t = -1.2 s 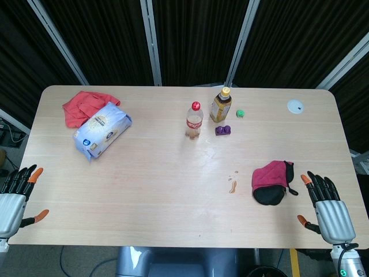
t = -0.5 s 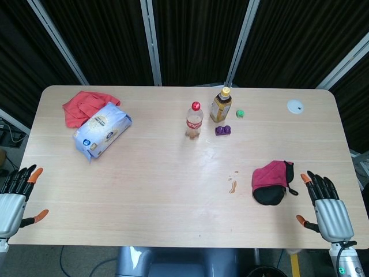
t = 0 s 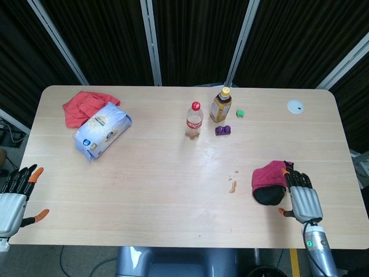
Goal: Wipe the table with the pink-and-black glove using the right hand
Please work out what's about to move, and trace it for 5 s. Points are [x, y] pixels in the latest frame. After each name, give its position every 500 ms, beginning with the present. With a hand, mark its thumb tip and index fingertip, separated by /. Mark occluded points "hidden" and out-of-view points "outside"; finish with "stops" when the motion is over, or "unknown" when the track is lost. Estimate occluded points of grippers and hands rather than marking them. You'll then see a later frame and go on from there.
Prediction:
pink-and-black glove: [273, 182] [273, 182] [273, 181] [272, 178] [265, 177] [233, 187] [217, 191] [242, 178] [244, 176] [226, 181] [241, 174]
right robot hand: [280, 209]/[283, 169] [272, 204]/[276, 168] [269, 202]/[274, 169] [266, 196]/[271, 168] [263, 188]/[265, 171] [233, 197]/[230, 179] [219, 201]/[214, 183] [243, 189]/[241, 171] [244, 186]/[242, 169] [227, 191]/[223, 174] [242, 184]/[240, 166]

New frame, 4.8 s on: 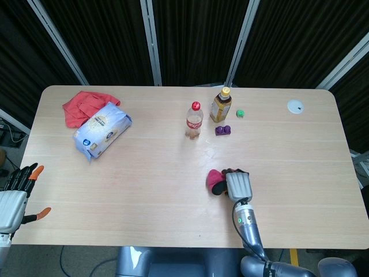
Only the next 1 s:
pink-and-black glove: [225, 181] [266, 163] [262, 167]
right robot hand: [225, 191]/[223, 174] [266, 174]/[266, 155] [274, 179]/[274, 148]

